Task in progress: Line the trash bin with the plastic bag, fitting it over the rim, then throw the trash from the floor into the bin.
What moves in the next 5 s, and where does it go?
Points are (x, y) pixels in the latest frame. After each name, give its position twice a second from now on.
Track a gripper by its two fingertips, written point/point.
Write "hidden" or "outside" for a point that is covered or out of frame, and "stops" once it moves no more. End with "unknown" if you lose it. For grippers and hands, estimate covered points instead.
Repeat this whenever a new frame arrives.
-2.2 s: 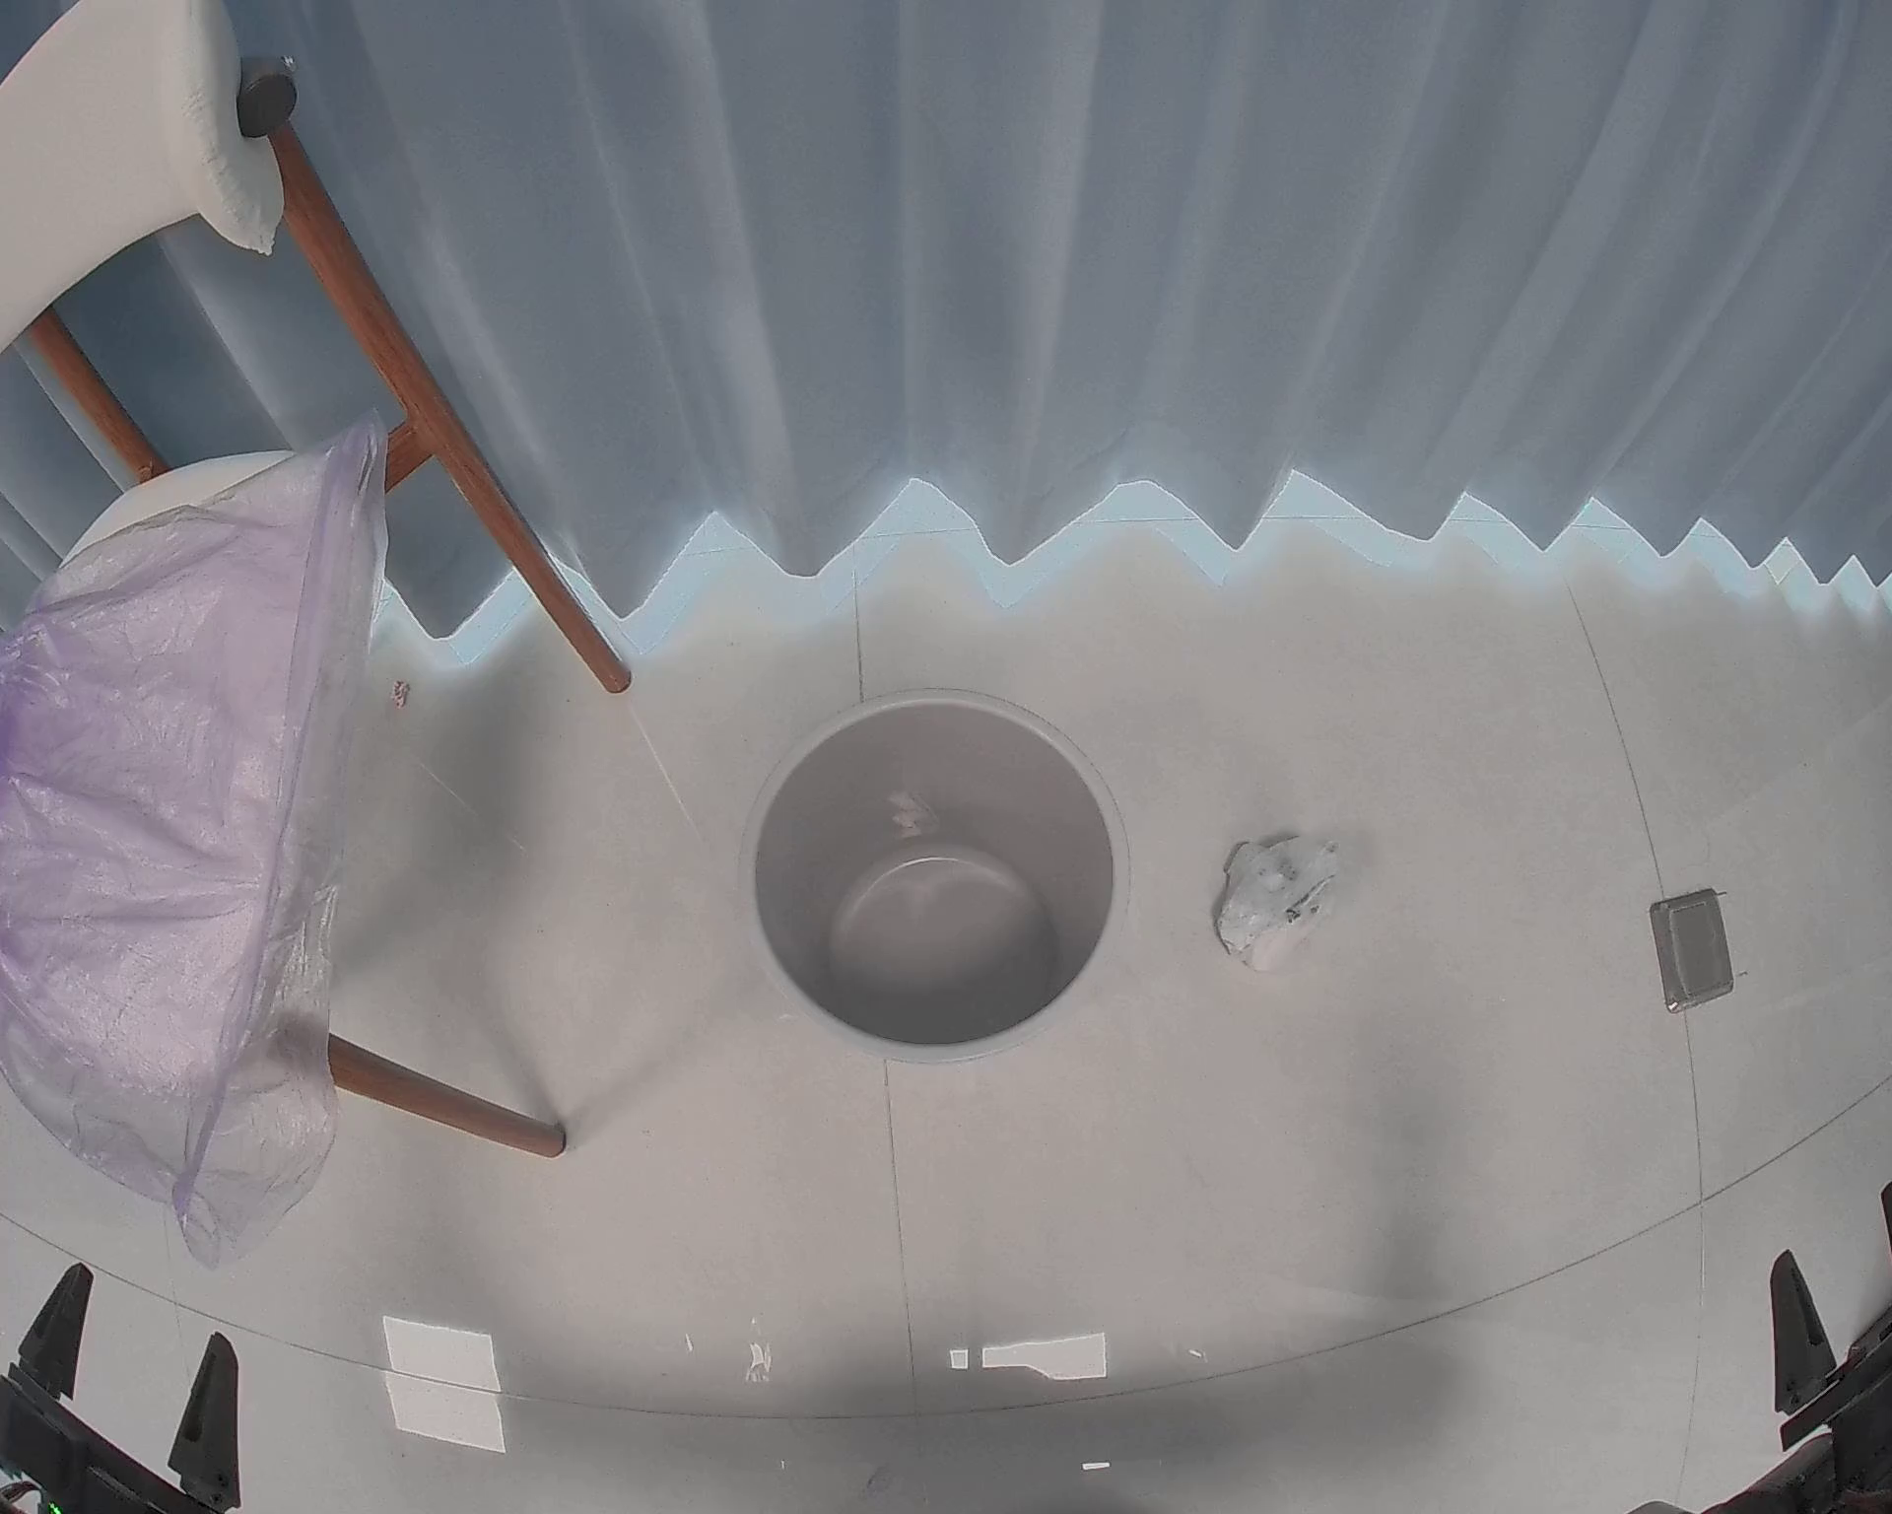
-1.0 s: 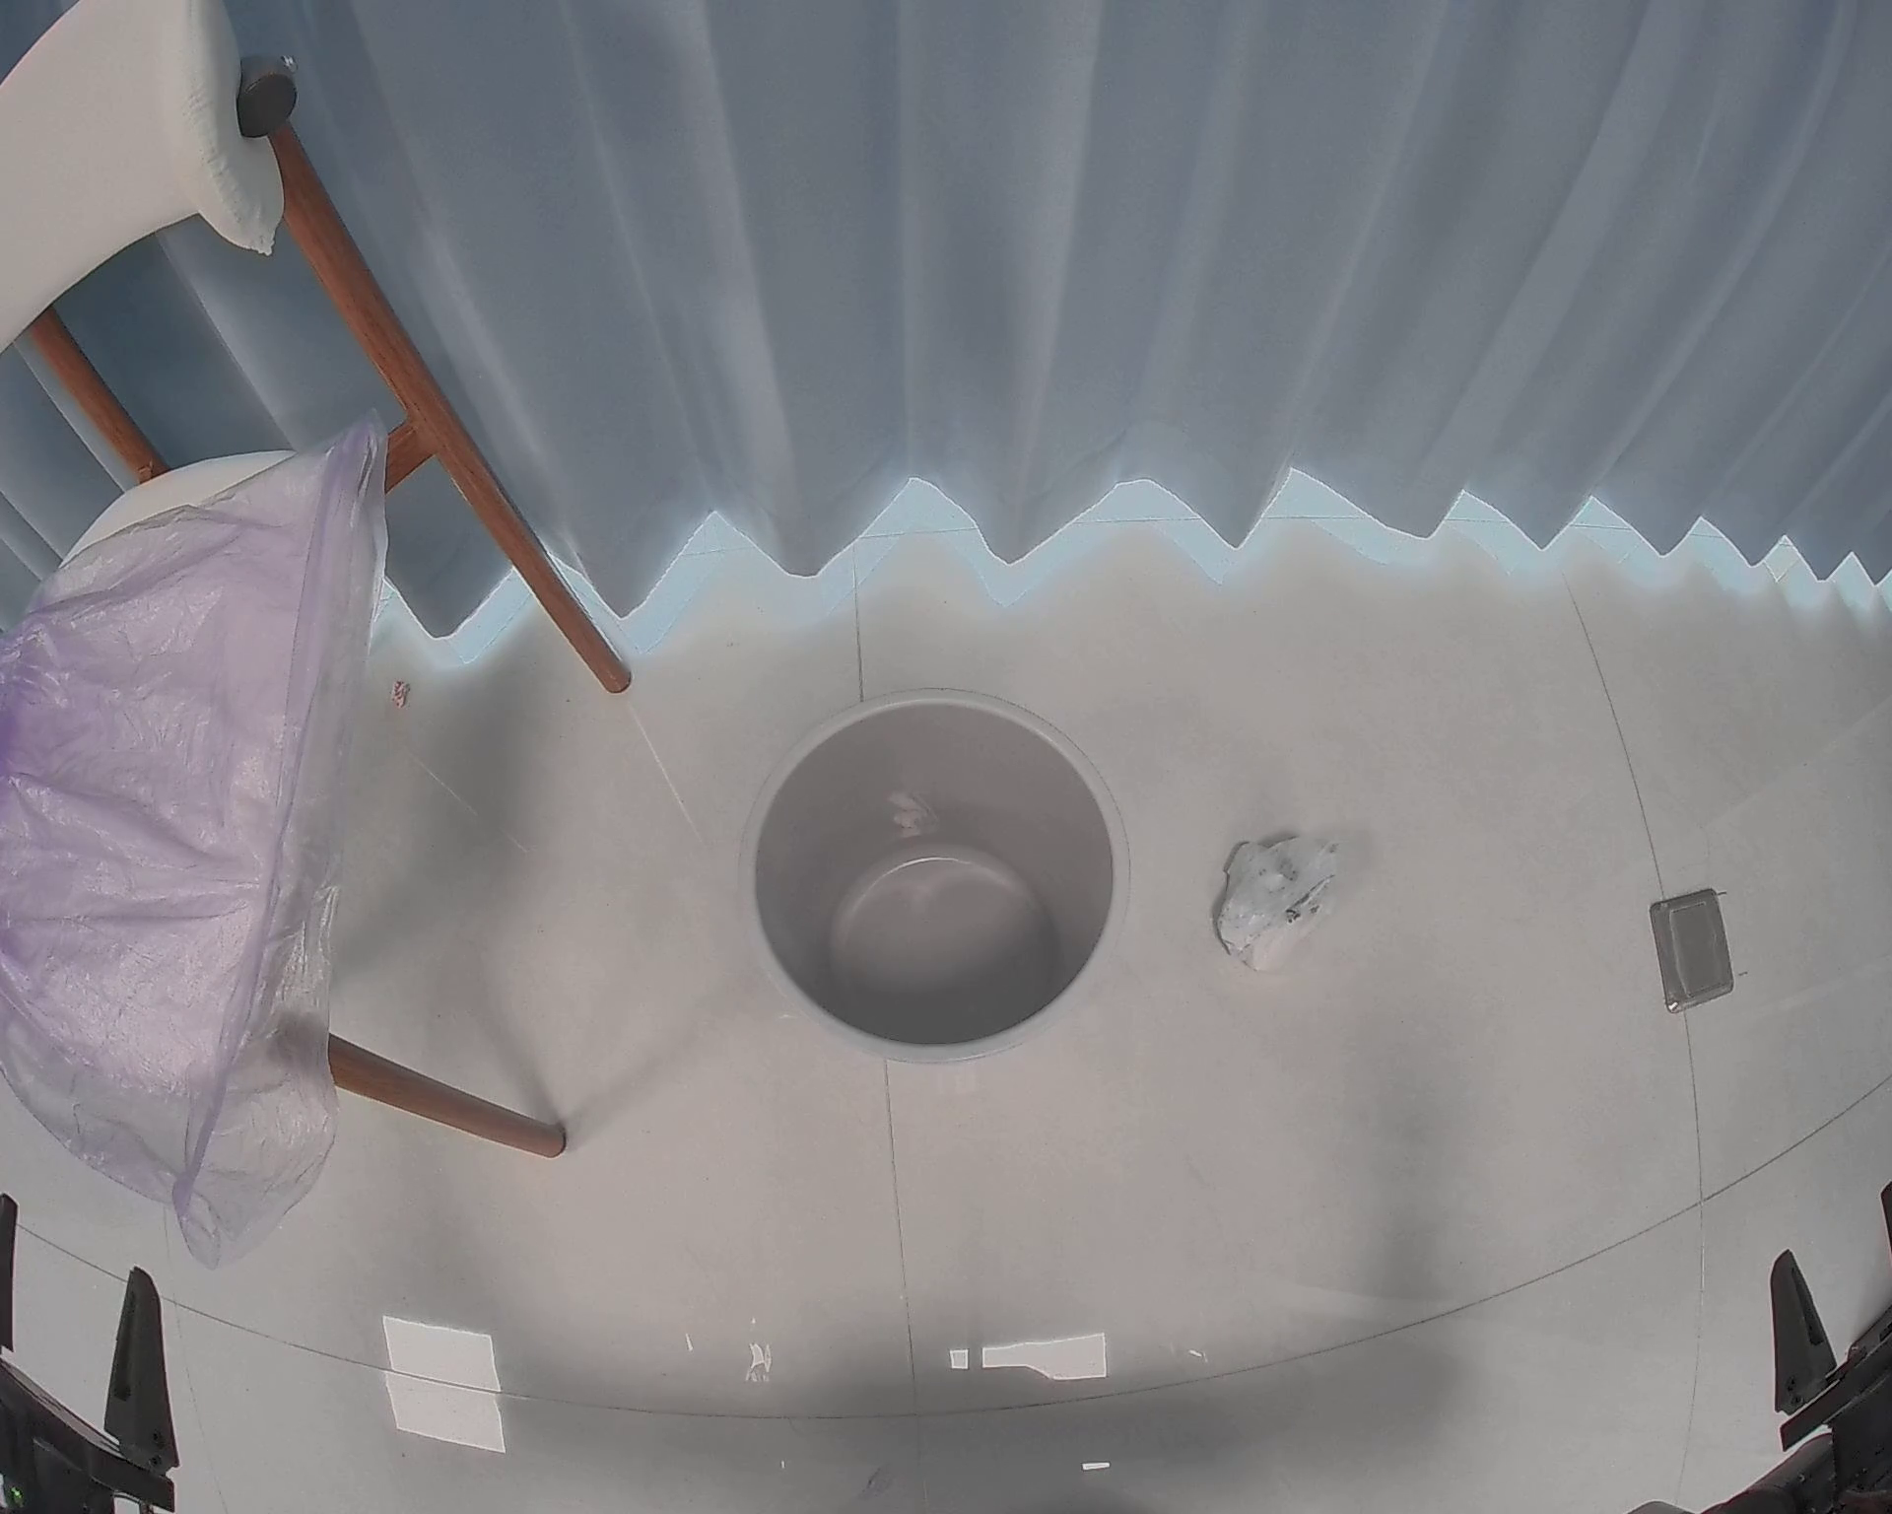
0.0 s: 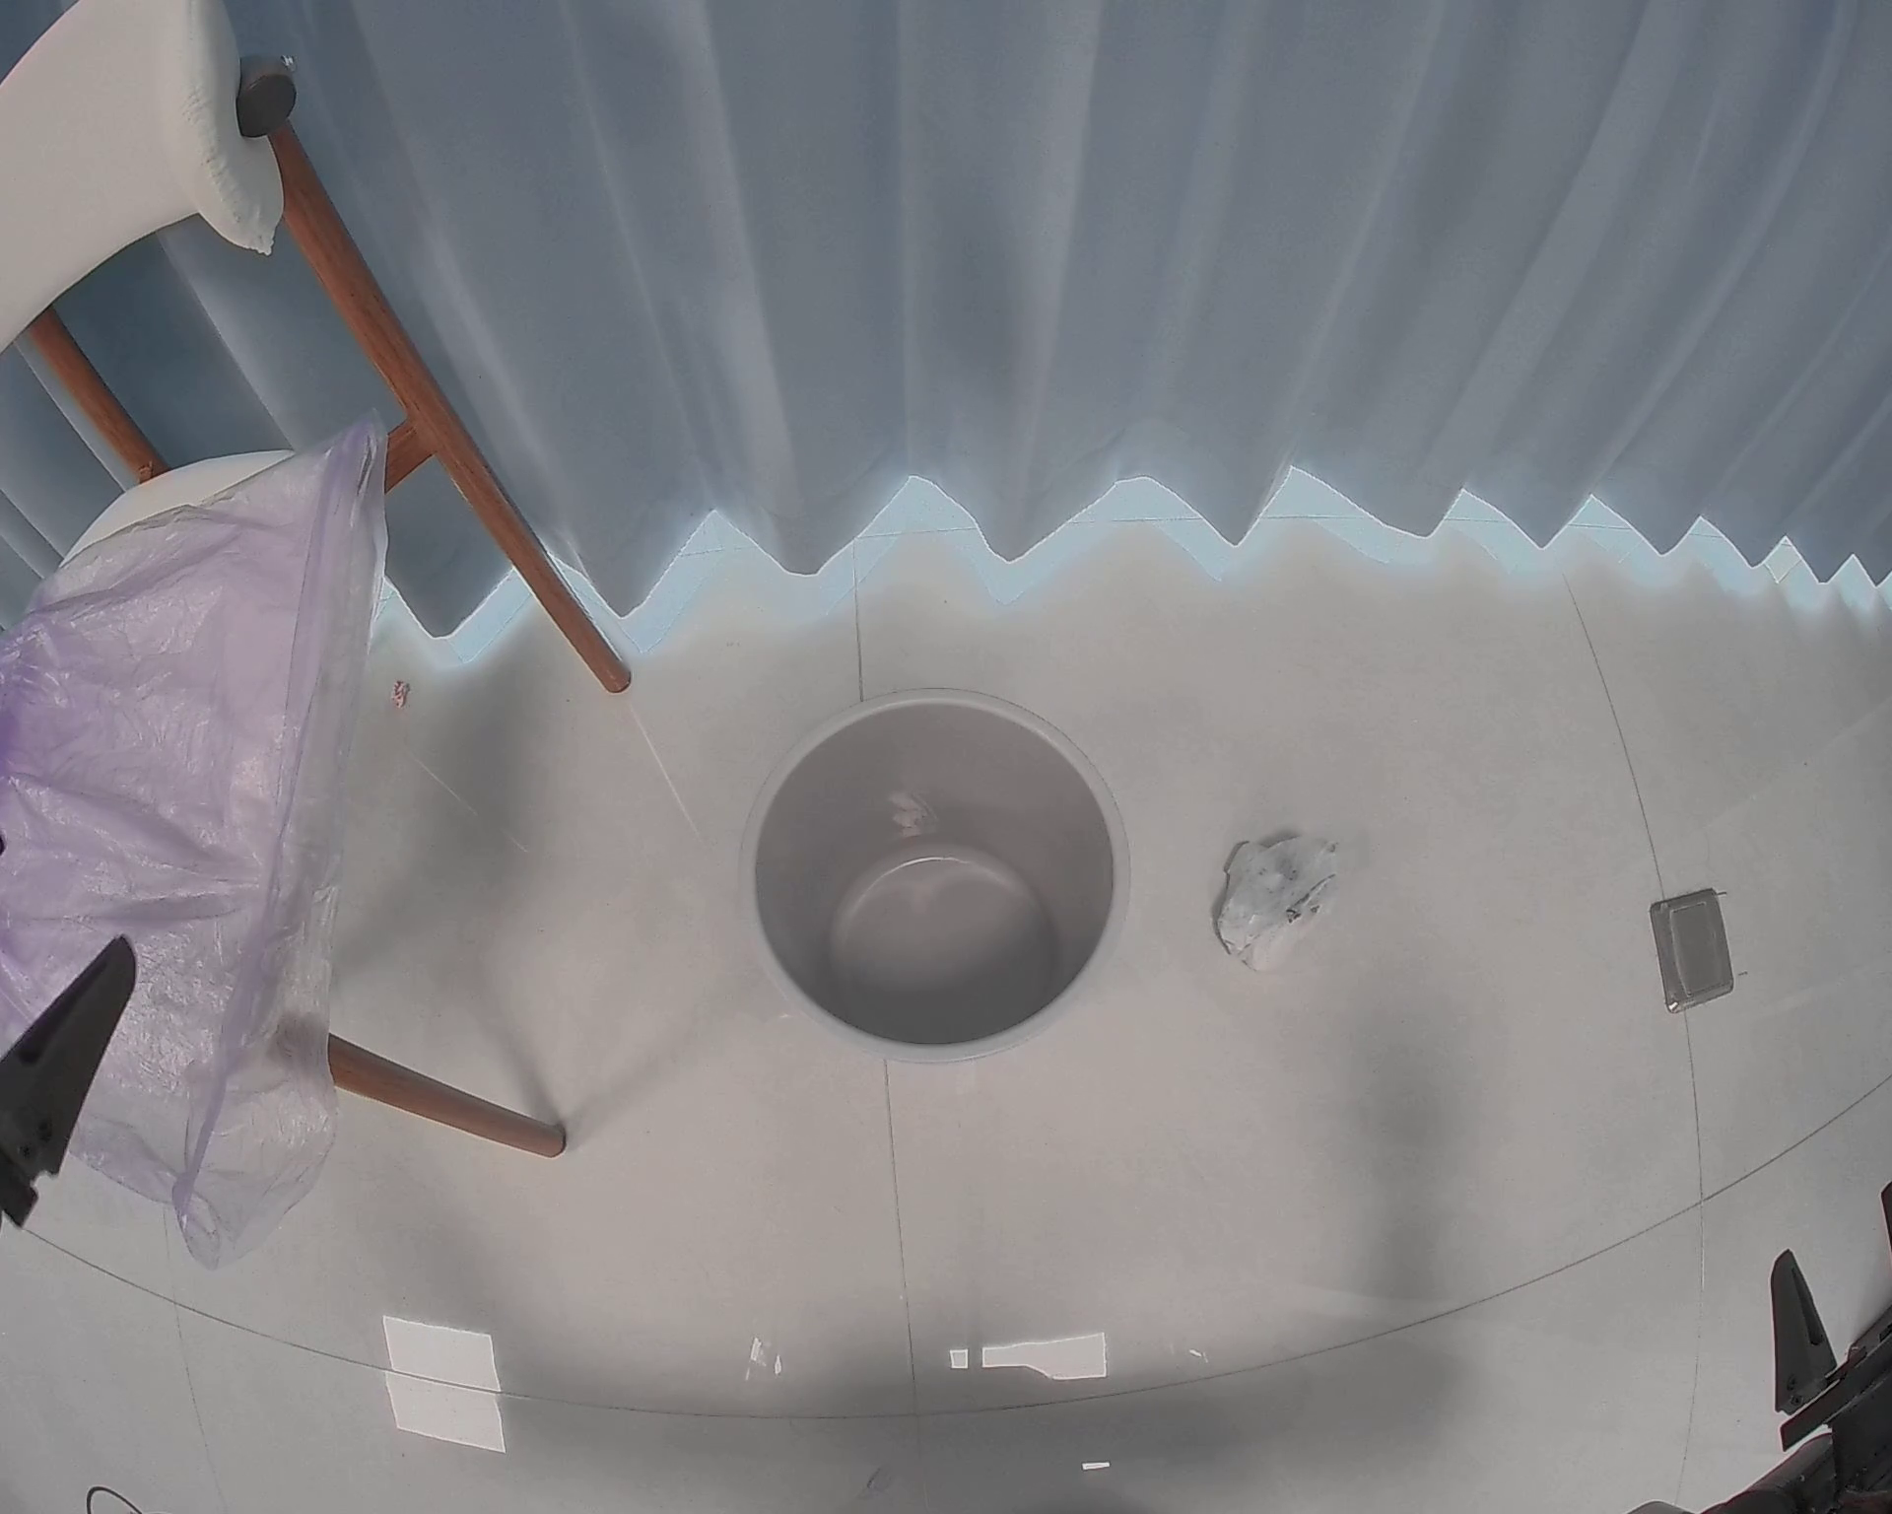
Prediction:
purple plastic bag: (183, 834) (183, 834) (183, 834) (183, 834) (180, 835) (180, 843) (207, 871) (275, 858) (403, 834) (617, 810) (816, 786)
robot's left gripper: outside/(122, 949) (191, 724)/(328, 837) (241, 680)/(402, 766) (250, 679)/(401, 775) (323, 706)/(370, 736) (309, 681)/(317, 684) (329, 706)/(336, 708) (374, 539)/(379, 538) (605, 562)/(611, 562) (849, 452)/(857, 449) (1142, 453)/(1153, 450)

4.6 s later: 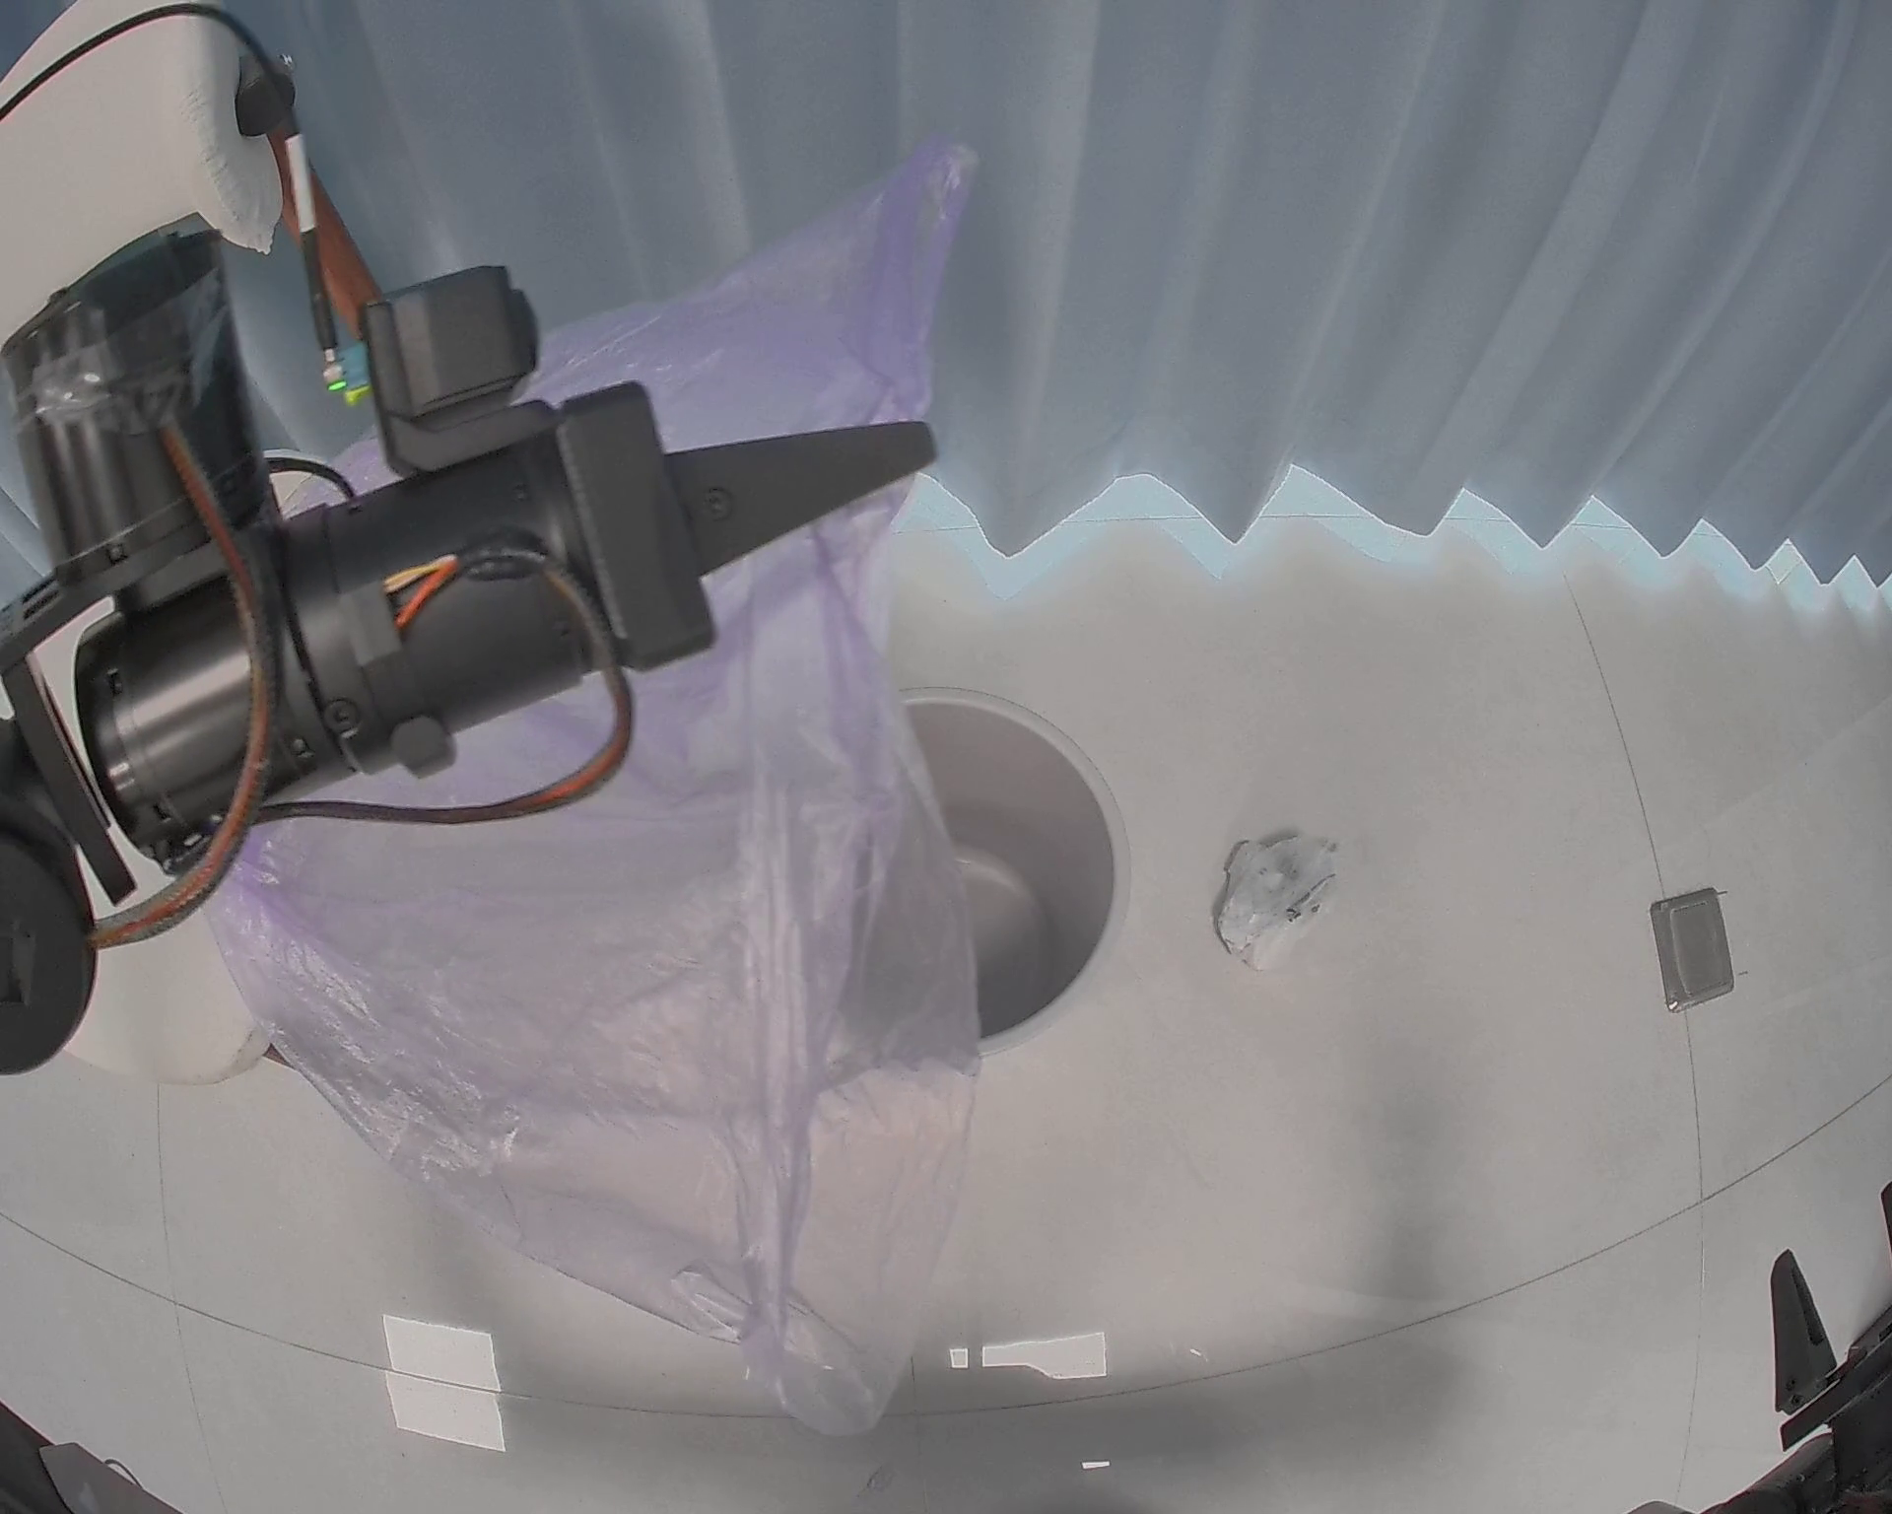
purple plastic bag: (674, 790) (851, 785) (948, 847) (1002, 849) (1056, 891) (1039, 885) (875, 757) (868, 770) (864, 781) stops
robot's left gripper: (923, 448)/(931, 446) (1151, 458)/(1161, 455) (1128, 495)/(1138, 492) (1124, 502)/(1133, 500) (1258, 574)/(1269, 573) (1050, 591)/(1059, 590) (803, 477)/(810, 476) (790, 534)/(797, 533) (775, 568)/(782, 568) (757, 589)/(764, 589) (756, 587)/(764, 587)
robot's right gripper: (1786, 1262)/(1885, 1199) (1787, 1261)/(1886, 1199) (1787, 1261)/(1886, 1199) (1787, 1261)/(1886, 1199) (1787, 1261)/(1886, 1199) (1787, 1261)/(1886, 1199) (1787, 1260)/(1886, 1200) (1791, 1256)/(1890, 1195) (1812, 1178)/(1873, 1123) (1542, 1299)/(1593, 1238) (1316, 1397)/(1392, 1319)

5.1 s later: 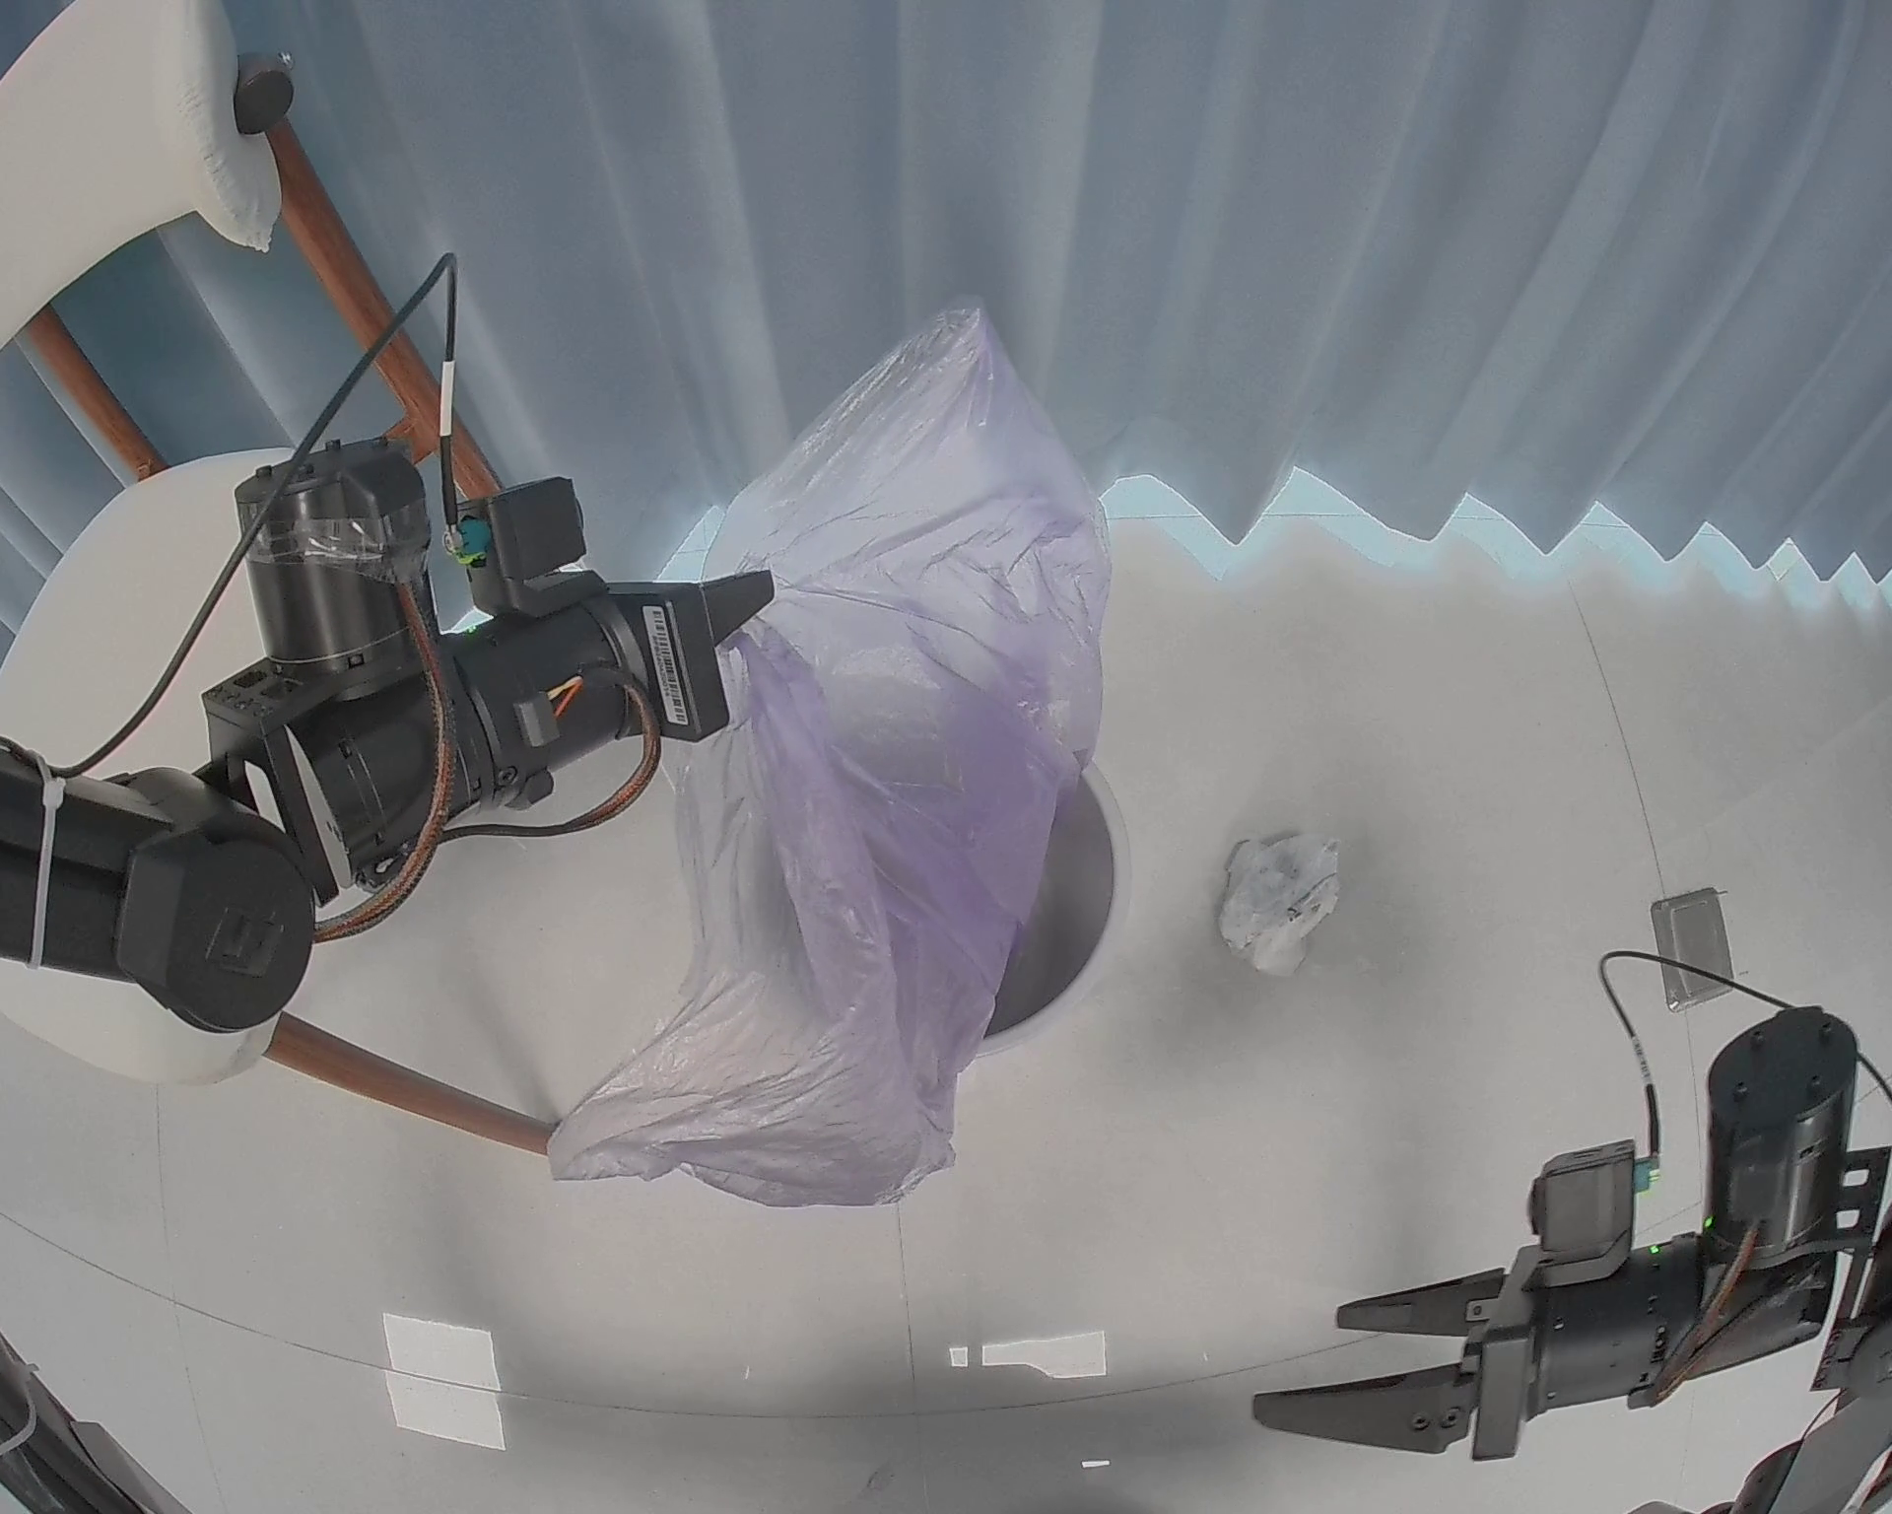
purple plastic bag: (866, 787) (878, 790) (878, 792) (887, 744) (891, 722) (884, 781) (881, 827) (881, 859) (881, 869) (869, 863) (857, 875)
robot's left gripper: (759, 588)/(767, 588) (768, 596)/(776, 597) (767, 602)/(775, 603) (767, 608)/(774, 608) (761, 610)/(769, 610) (751, 669)/(759, 669) (753, 741)/(761, 743) (759, 778)/(767, 780) (752, 805)/(759, 807) stops
robot's right gripper: (1268, 1411)/(1350, 1326) (1053, 1491)/(1142, 1392) (920, 1387)/(927, 1382) (863, 1052)/(870, 1051) (868, 861)/(875, 861) (840, 875)/(847, 875) (862, 1102)/(870, 1102) (1122, 1025)/(1129, 1025) (1145, 751)/(1151, 751) (1013, 767)/(1019, 764) (927, 907)/(934, 903)

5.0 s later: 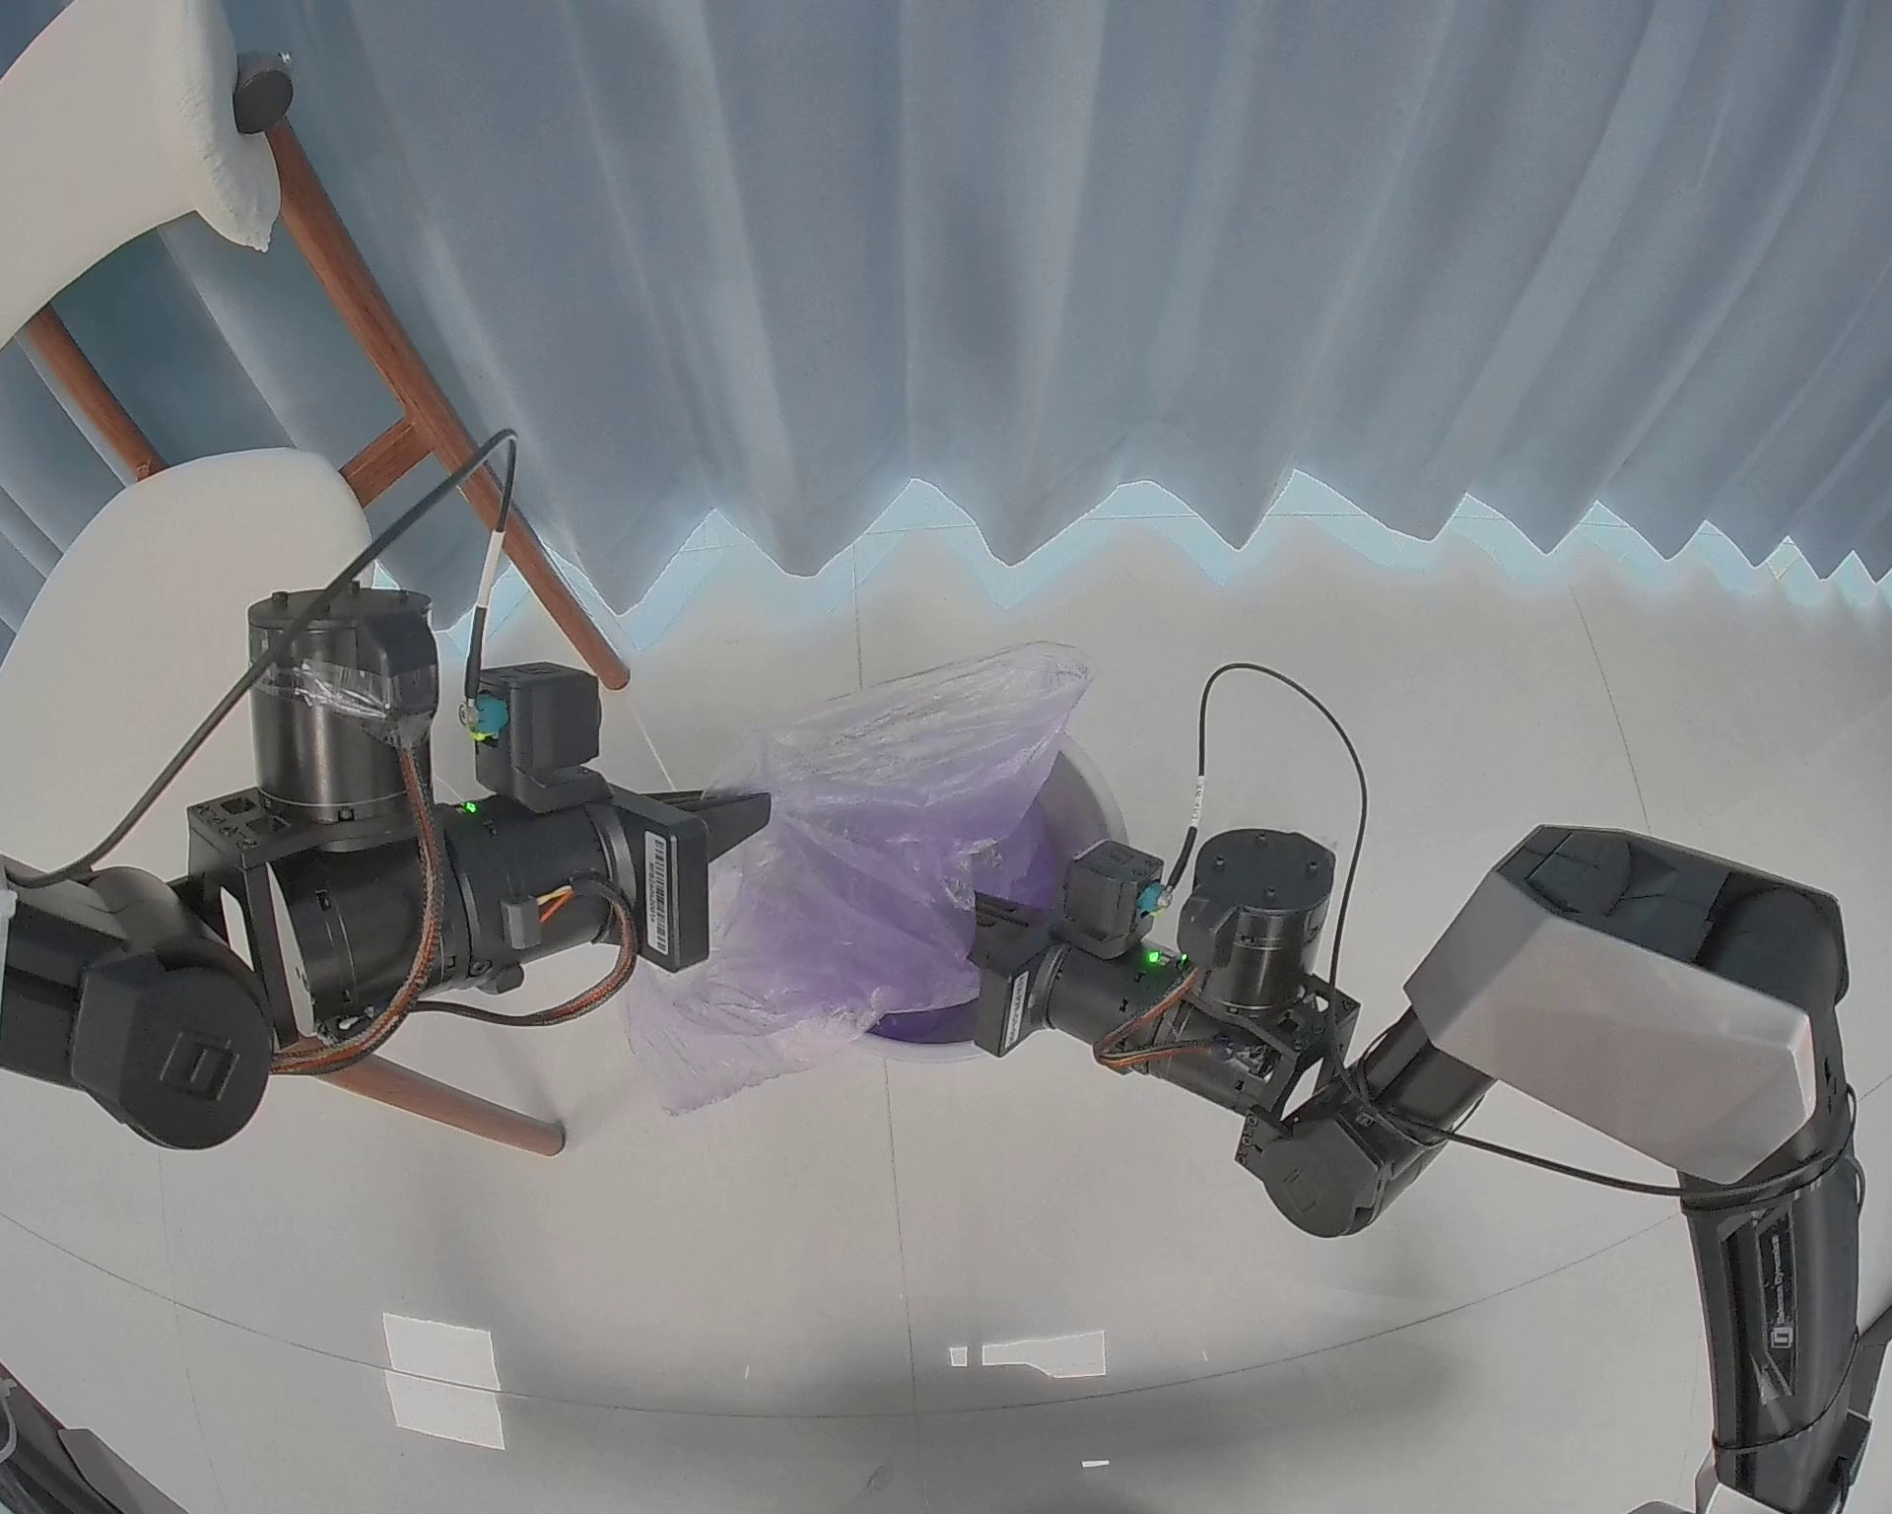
purple plastic bag: (857, 875) (872, 849) (878, 890) (912, 963) (946, 1035) (970, 1044) (970, 1041) (966, 1030) (964, 1016) (959, 1009) (955, 1028)
robot's left gripper: (757, 806)/(765, 809) (774, 786)/(782, 789) (783, 792)/(791, 794) (867, 862)/(876, 866) (928, 949)/(936, 954) (962, 982)/(970, 987) (962, 982)/(971, 987) (952, 970)/(961, 975) (958, 966)/(967, 970) (948, 991)/(957, 995) (790, 936)/(959, 980)
robot's right gripper: (927, 907)/(934, 903) (1032, 857)/(1039, 855) (1147, 915)/(1153, 916) (1159, 998)/(1164, 1003) (1138, 968)/(1215, 1054) (1124, 913)/(1229, 1041) (1109, 935)/(1216, 1046) (1089, 958)/(1199, 1064) (1084, 935)/(1151, 1005) (1094, 929)/(1100, 936) (1107, 957)/(1114, 962)

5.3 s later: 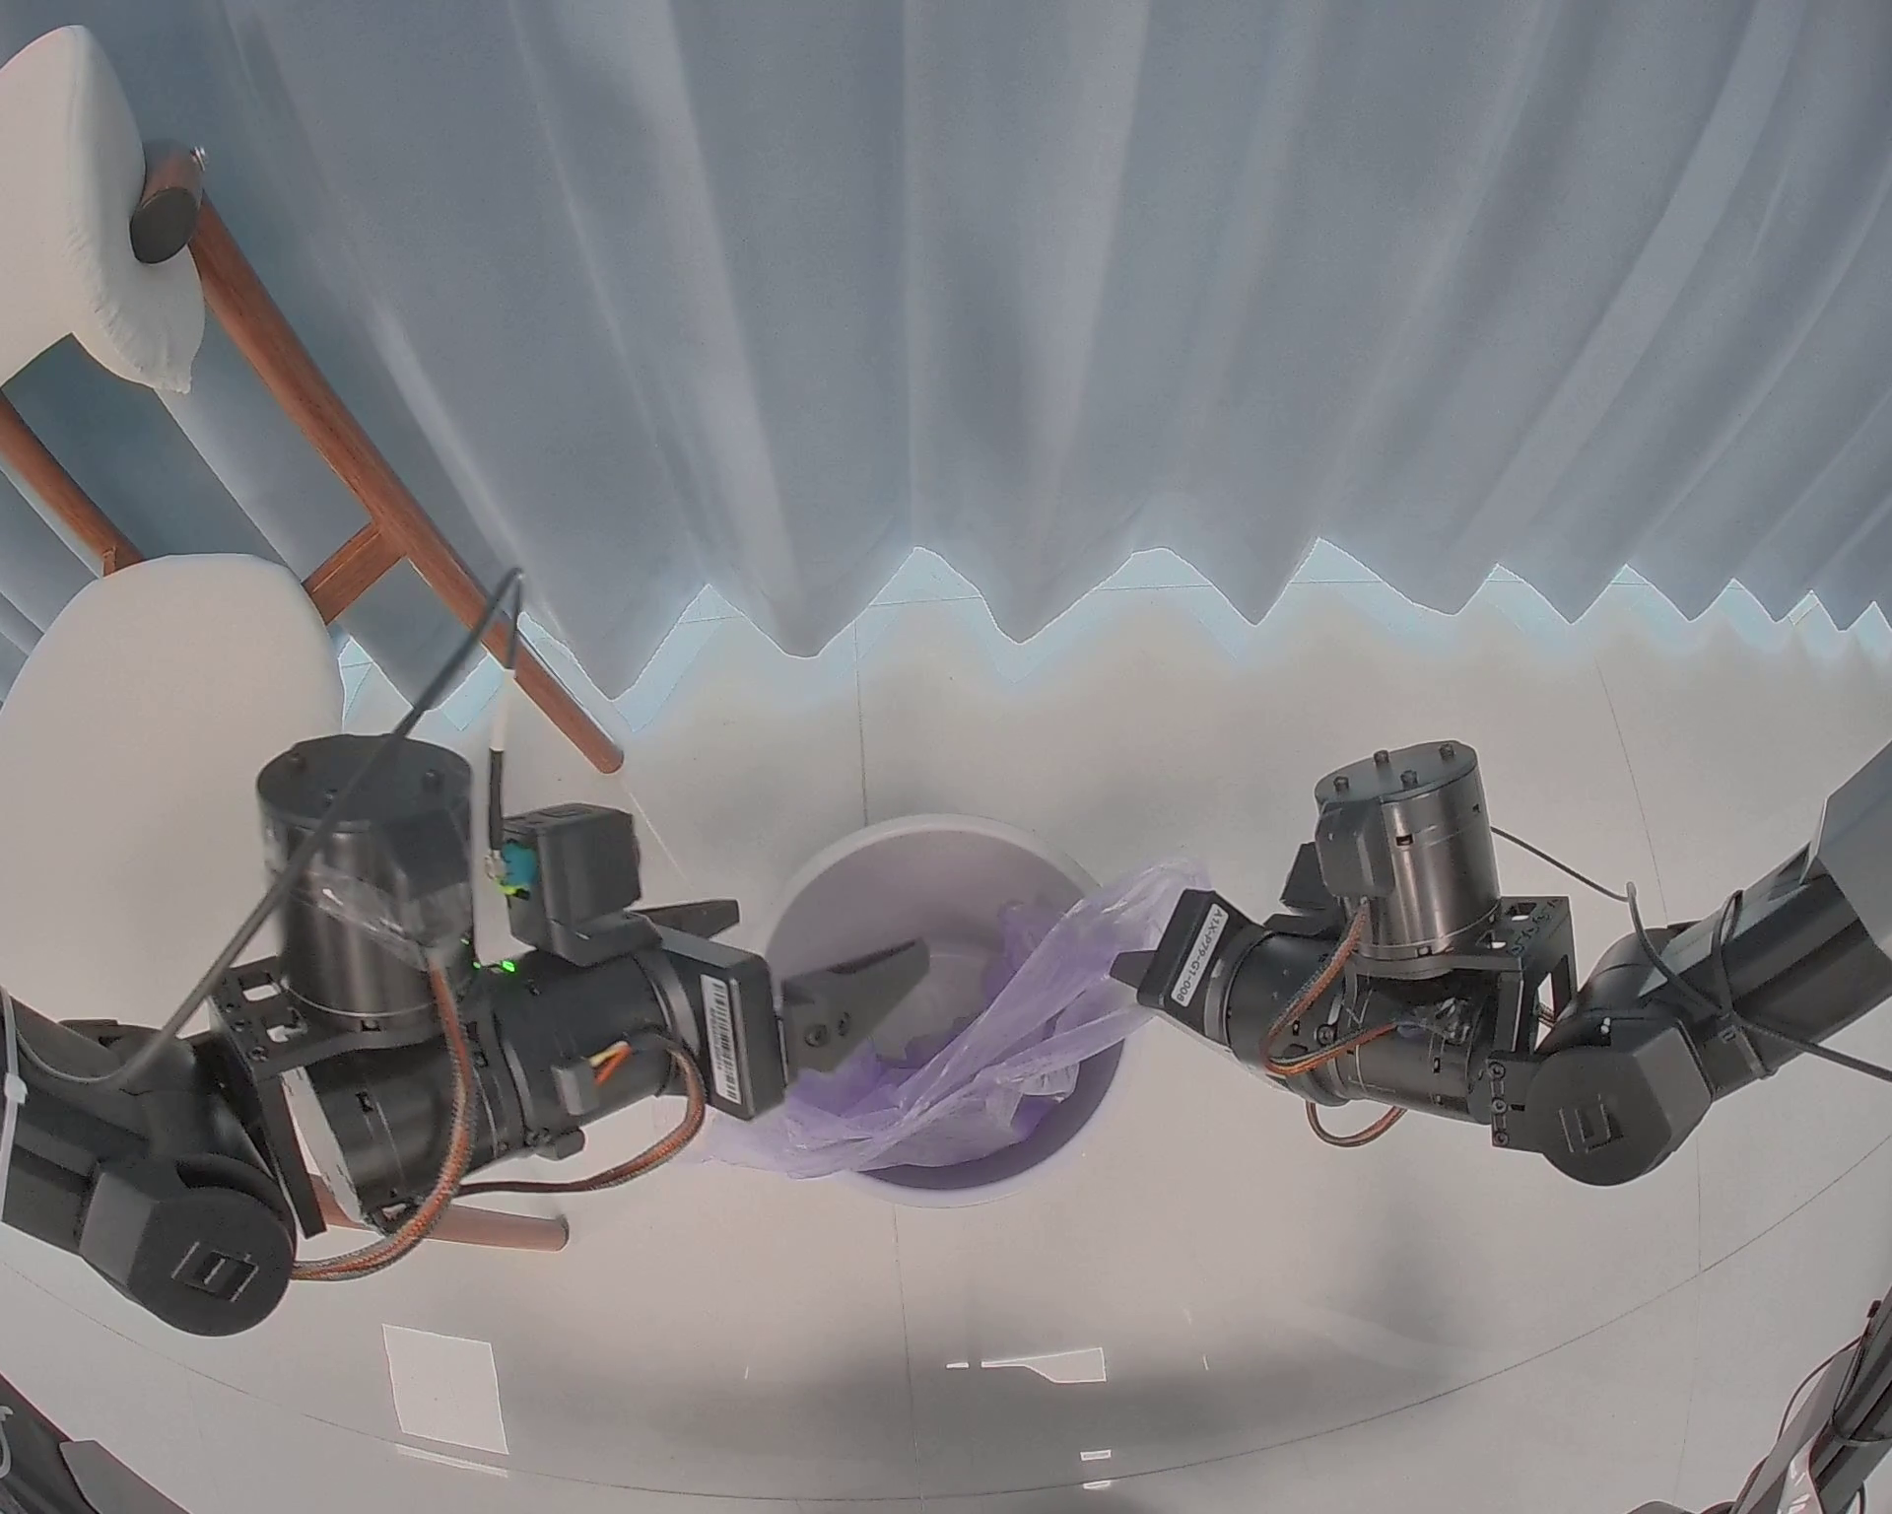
robot's left gripper: (737, 911)/(916, 953) (621, 964)/(744, 1062) (623, 955)/(734, 1059) (671, 1011)/(775, 1112) (656, 1022)/(762, 1128) (664, 1001)/(773, 1105) (701, 1023)/(808, 1130) (702, 1074)/(811, 1192) (761, 1063)/(871, 1175) (796, 1120)/(802, 1126) (765, 1024)/(772, 1026)
robot's right gripper: (1125, 975)/(1132, 979) (1149, 975)/(1156, 980) (1152, 973)/(1159, 977) (1151, 966)/(1158, 970) (1163, 957)/(1170, 961) (1165, 961)/(1172, 965) (1170, 961)/(1177, 966) (1163, 958)/(1171, 963) (1168, 960)/(1175, 965) (1169, 964)/(1176, 969) (1180, 948)/(1187, 953)

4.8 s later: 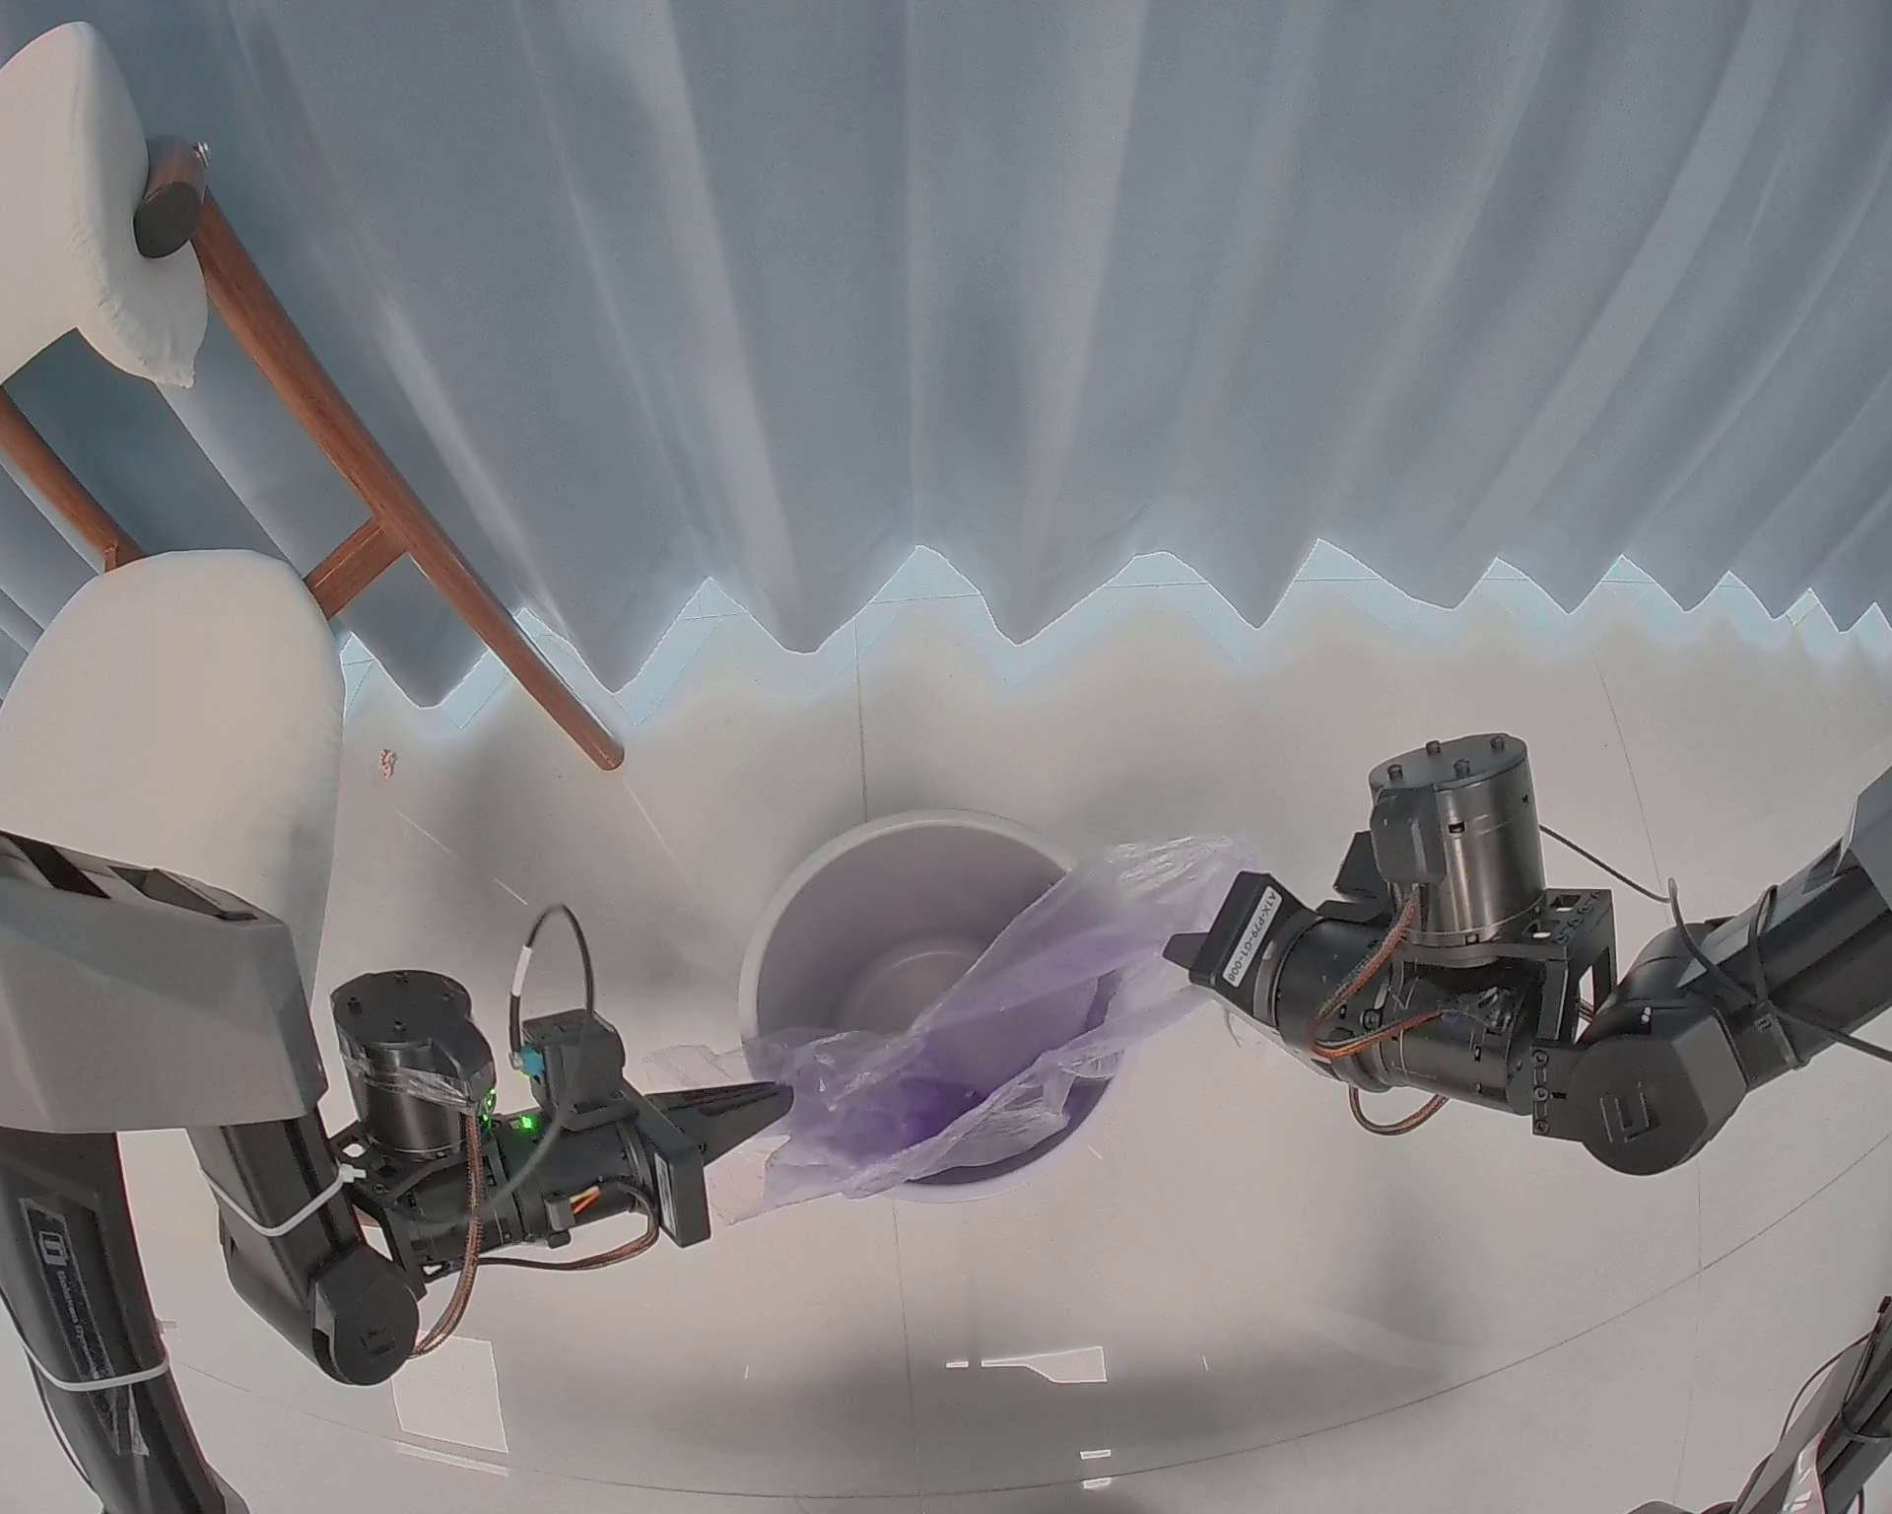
purple plastic bag: (964, 1038) (943, 1008) (911, 993) (937, 993) (934, 997) (946, 997) (962, 1005) (964, 1007) (953, 1011) stops
robot's left gripper: (781, 1095)/(786, 1099) (781, 976)/(787, 975) (796, 854)/(802, 852) (805, 837)/(811, 833) (832, 835)/(839, 830) (852, 844)/(860, 839) (854, 892)/(862, 887) (792, 927)/(799, 923) (741, 948)/(748, 944) (729, 955)/(736, 951) (763, 886)/(770, 882)
robot's right gripper: (1178, 956)/(1185, 961) (1161, 882)/(1168, 888) (1153, 887)/(1160, 892) (1172, 915)/(1180, 920) (1192, 929)/(1199, 934) (1219, 880)/(1226, 885) (1205, 880)/(1212, 884) (1191, 882)/(1198, 885) (1169, 908)/(1175, 911) (1134, 836)/(1199, 902) (1101, 800)/(1194, 932)

